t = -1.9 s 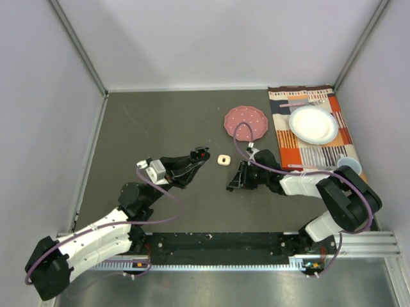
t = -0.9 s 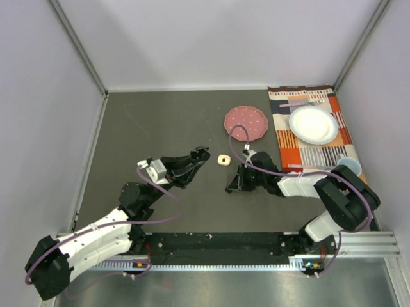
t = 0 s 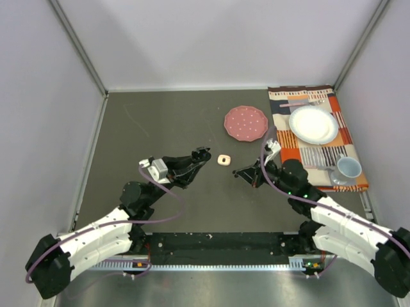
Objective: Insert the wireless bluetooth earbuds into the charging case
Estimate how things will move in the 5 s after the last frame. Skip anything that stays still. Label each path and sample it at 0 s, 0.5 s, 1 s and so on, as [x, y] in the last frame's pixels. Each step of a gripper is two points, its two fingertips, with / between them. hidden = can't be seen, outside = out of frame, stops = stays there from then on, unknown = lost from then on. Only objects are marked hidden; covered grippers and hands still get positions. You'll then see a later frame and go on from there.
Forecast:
black charging case: [202, 154] [205, 156] [211, 164] [217, 169] [219, 170] [220, 171] [220, 171] [220, 169] [218, 167] stops
black earbud: [236, 175] [239, 168] [232, 165] [225, 169] [221, 171] [218, 170] [217, 170] [215, 170] hidden hidden hidden
robot's left gripper: [201, 155]/[205, 160] [203, 157]/[207, 162] [212, 164]/[214, 170] [219, 170]/[220, 177] [220, 171]/[221, 178] [220, 171]/[221, 178] [221, 171]/[222, 177] [220, 170]/[222, 176] [220, 168]/[221, 174] [218, 166]/[220, 172] [218, 165]/[219, 171]
robot's right gripper: [237, 171]/[237, 171] [242, 164]/[242, 164] [233, 159]/[233, 159] [226, 172]/[226, 172] [219, 171]/[219, 171] [217, 168]/[217, 168] [216, 170]/[216, 170] [213, 170]/[213, 170] [212, 171]/[212, 166] [217, 162]/[217, 154] [226, 140]/[241, 125]

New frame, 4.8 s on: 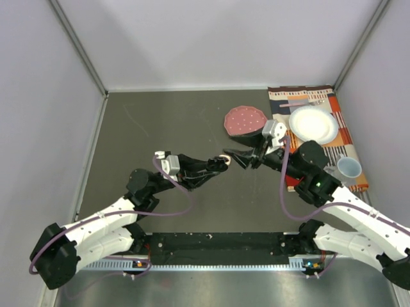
black charging case: [218, 164] [218, 165] [218, 166] [219, 167] [219, 164] [218, 163] [217, 156] [208, 155] [208, 163] [214, 171] [215, 172]
robot's left gripper: [218, 165]/[219, 171] [218, 165]/[219, 171] [218, 167]/[220, 173] [218, 167]/[220, 173] [216, 162]/[218, 167] [217, 161]/[220, 166] [217, 157]/[220, 161] [202, 147]/[206, 149] [209, 167]/[212, 168] [215, 171]/[218, 170] [216, 174]/[218, 173]
robot's right gripper: [223, 148]/[229, 137] [226, 133]/[247, 124] [216, 147]/[235, 137] [213, 154]/[229, 142] [225, 150]/[245, 145] [219, 148]/[236, 141] [226, 150]/[245, 146] [253, 151]/[272, 156] [248, 163]/[266, 167] stops

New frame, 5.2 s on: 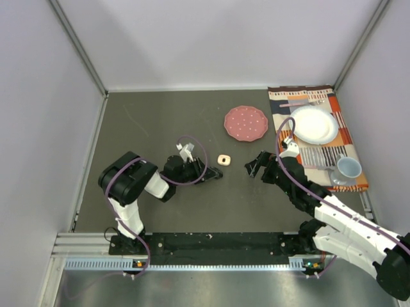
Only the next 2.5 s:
robot's left gripper: [215, 174]/[218, 173] [213, 174]/[217, 173] [208, 172]/[215, 172] [195, 170]/[206, 170] [164, 154]/[185, 154] [149, 149]/[171, 147]
robot's right gripper: [247, 164]/[265, 169] [247, 165]/[265, 169] [246, 166]/[265, 169] [247, 165]/[266, 169] [262, 165]/[283, 169] [281, 156]/[299, 166]

